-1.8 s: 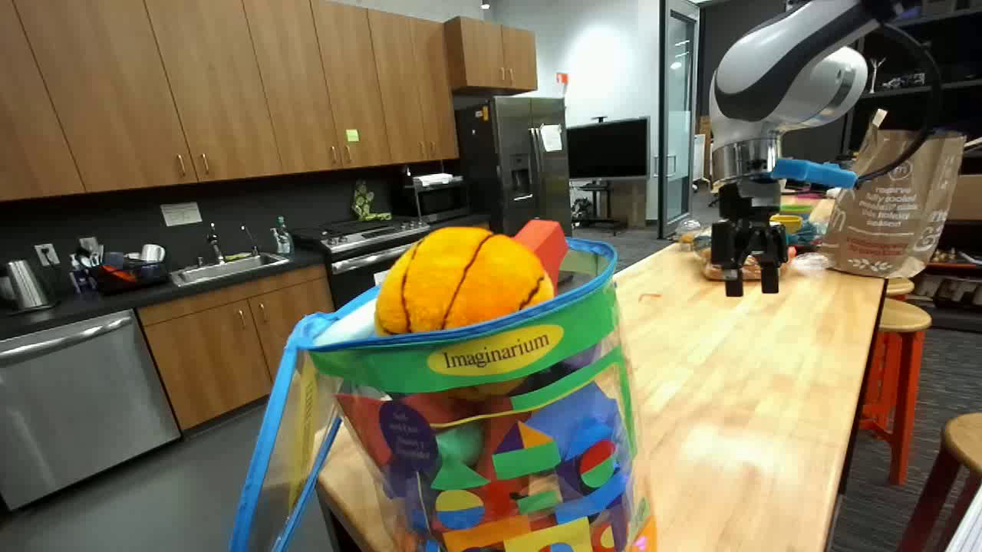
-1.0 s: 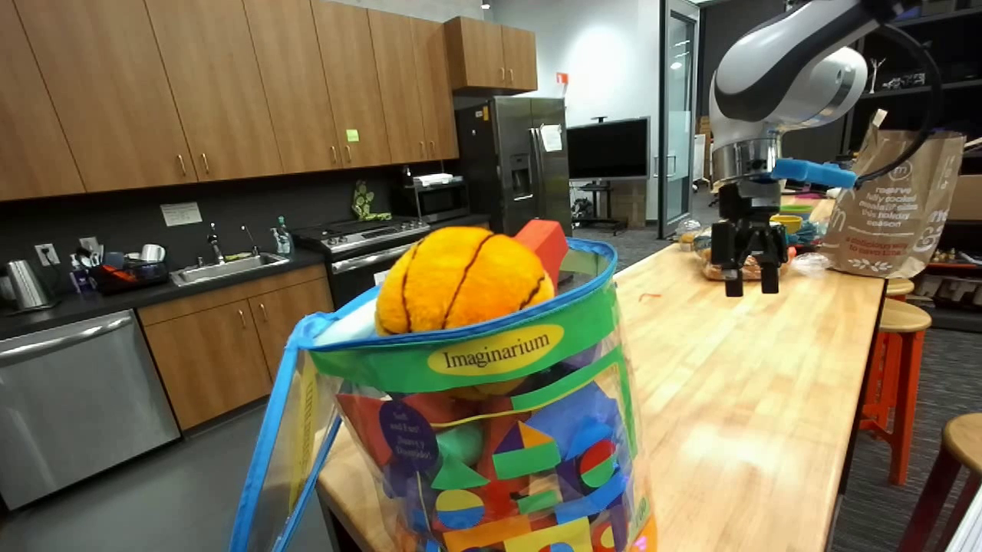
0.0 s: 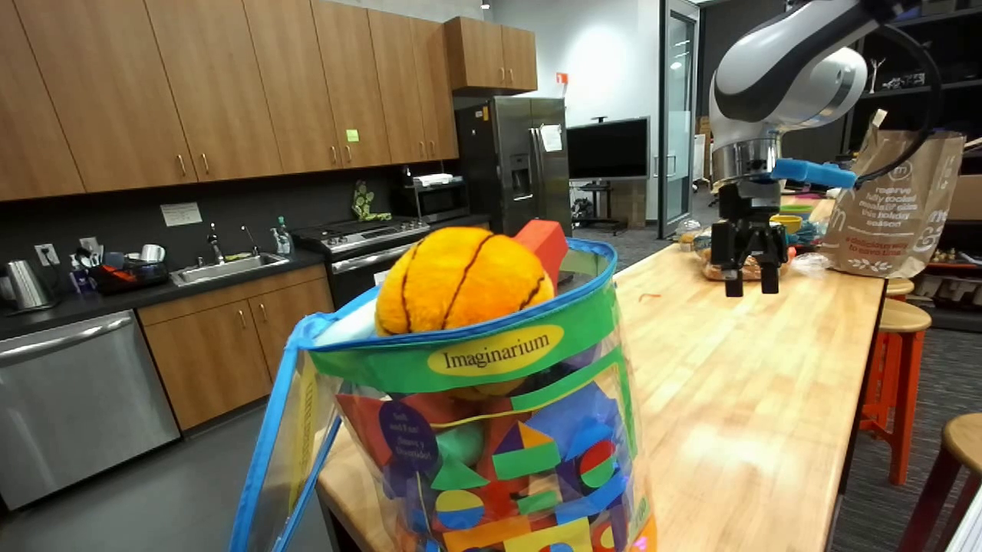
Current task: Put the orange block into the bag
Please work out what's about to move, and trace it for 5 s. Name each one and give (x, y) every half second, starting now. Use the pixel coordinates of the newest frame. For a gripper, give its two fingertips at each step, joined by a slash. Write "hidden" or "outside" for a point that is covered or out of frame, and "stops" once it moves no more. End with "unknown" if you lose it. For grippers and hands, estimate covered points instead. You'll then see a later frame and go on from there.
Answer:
gripper: (769, 296)/(736, 300) (765, 293)/(733, 297) (731, 265)/(707, 277) (691, 255)/(683, 275) (647, 259)/(657, 285) (635, 261)/(651, 287) (649, 258)/(664, 284) (649, 284)/(670, 307) (634, 312)/(660, 334) (620, 318)/(641, 340) (616, 333)/(637, 355)

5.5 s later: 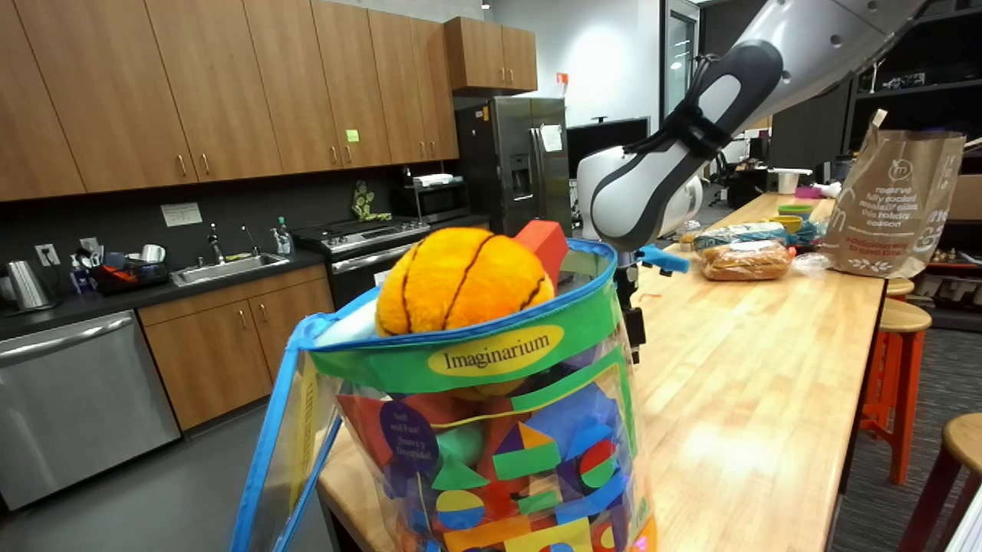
orange block: hidden hidden hidden hidden hidden hidden hidden (592, 166) (541, 169) (519, 198) (517, 216)
gripper: (612, 343)/(632, 364) (607, 348)/(624, 370) (610, 355)/(625, 378) (610, 359)/(617, 372) (614, 360)/(619, 367) (633, 312)/(637, 318) (628, 250)/(633, 257) (589, 189)/(594, 198) (537, 169)/(543, 179) (515, 214)/(523, 224) (517, 220)/(526, 232)

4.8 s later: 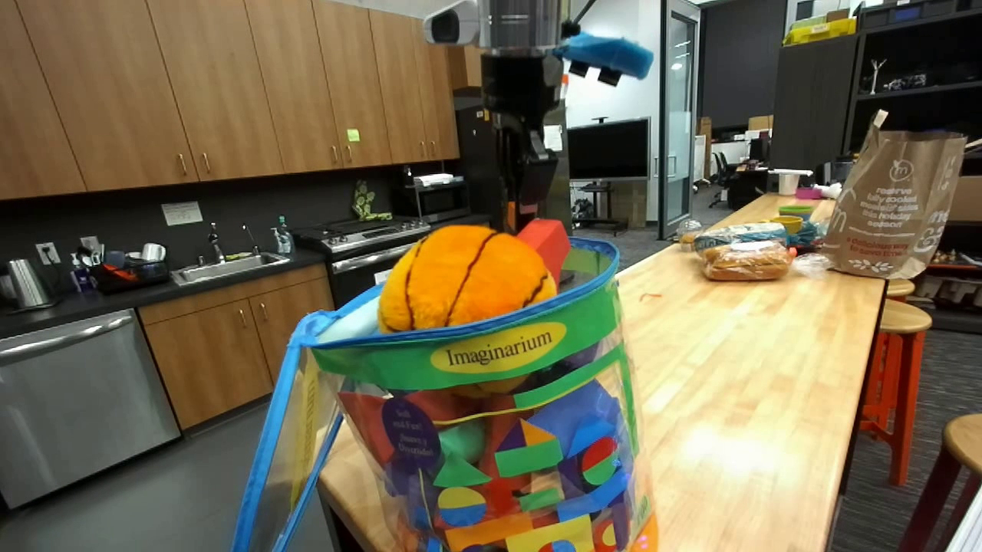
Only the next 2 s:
gripper: (516, 222)/(523, 232) (514, 217)/(528, 235) (514, 216)/(528, 235) (529, 199)/(539, 230) (568, 205)/(567, 231)

